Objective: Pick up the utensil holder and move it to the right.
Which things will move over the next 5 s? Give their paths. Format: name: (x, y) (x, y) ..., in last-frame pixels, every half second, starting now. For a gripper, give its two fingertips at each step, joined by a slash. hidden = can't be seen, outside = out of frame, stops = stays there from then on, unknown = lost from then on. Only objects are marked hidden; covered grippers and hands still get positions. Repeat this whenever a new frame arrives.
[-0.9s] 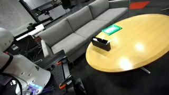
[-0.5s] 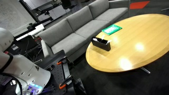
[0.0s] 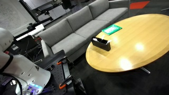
gripper: (70, 6)/(70, 6) (83, 17)/(81, 14) (95, 34)/(95, 28) (95, 35)/(96, 29) (95, 40)/(96, 34) (95, 43)/(97, 36) (99, 47)/(101, 40) (100, 48)/(102, 41) (100, 48)/(102, 42) (101, 48)/(102, 42) (103, 48)/(103, 45)

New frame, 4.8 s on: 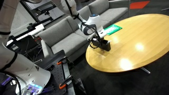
black utensil holder: (101, 44) (99, 45) (103, 45) (108, 45) (113, 46) (118, 47) (121, 49) (124, 51) (126, 53) stops
gripper: (102, 48)/(103, 44) (103, 47)/(103, 46) (105, 47)/(105, 47) (112, 47)/(112, 47) (114, 47)/(114, 46) (119, 49)/(120, 48) (123, 51)/(124, 51) (123, 54)/(124, 54) (124, 57)/(124, 57) (122, 58)/(124, 57) (120, 55)/(128, 55)

